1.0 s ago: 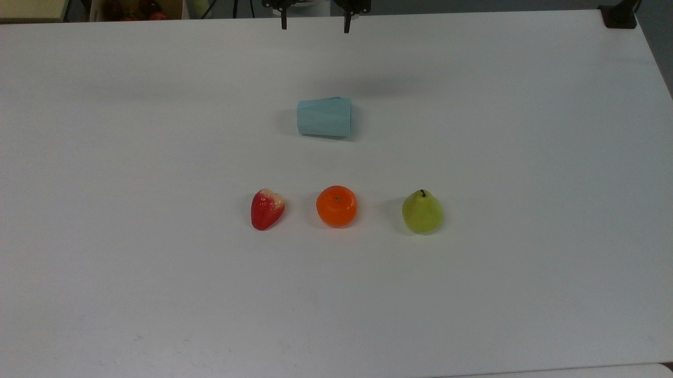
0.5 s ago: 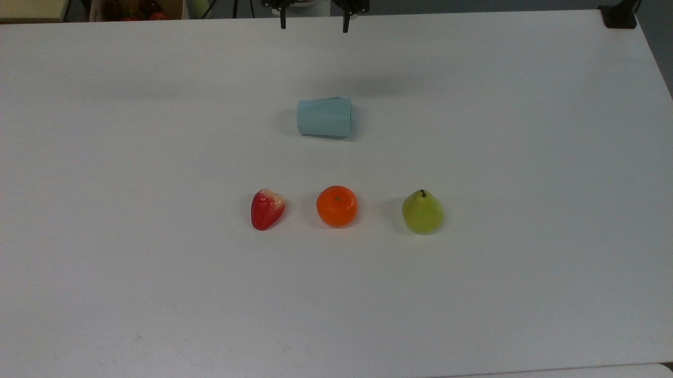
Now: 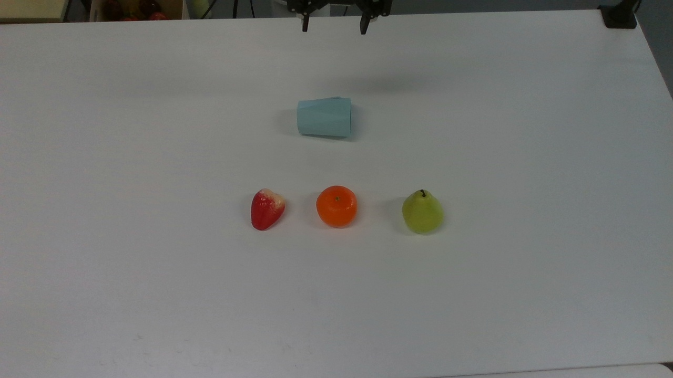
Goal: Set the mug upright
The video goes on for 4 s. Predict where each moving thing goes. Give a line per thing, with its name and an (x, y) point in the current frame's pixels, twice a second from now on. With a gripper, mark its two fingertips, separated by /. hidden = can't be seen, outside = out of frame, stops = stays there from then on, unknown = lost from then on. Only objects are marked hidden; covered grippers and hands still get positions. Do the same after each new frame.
light blue mug: (325, 117) (325, 117) (325, 117) (325, 116) (325, 109) (328, 95) (358, 104) (382, 123) (384, 128)
gripper: (306, 31)/(360, 31) (338, 44)/(379, 54) (339, 80)/(368, 98) (320, 93)/(339, 110) (316, 99)/(321, 104) (312, 89)/(315, 91) (345, 103)/(349, 103) (366, 121)/(371, 120) (358, 132)/(373, 128)

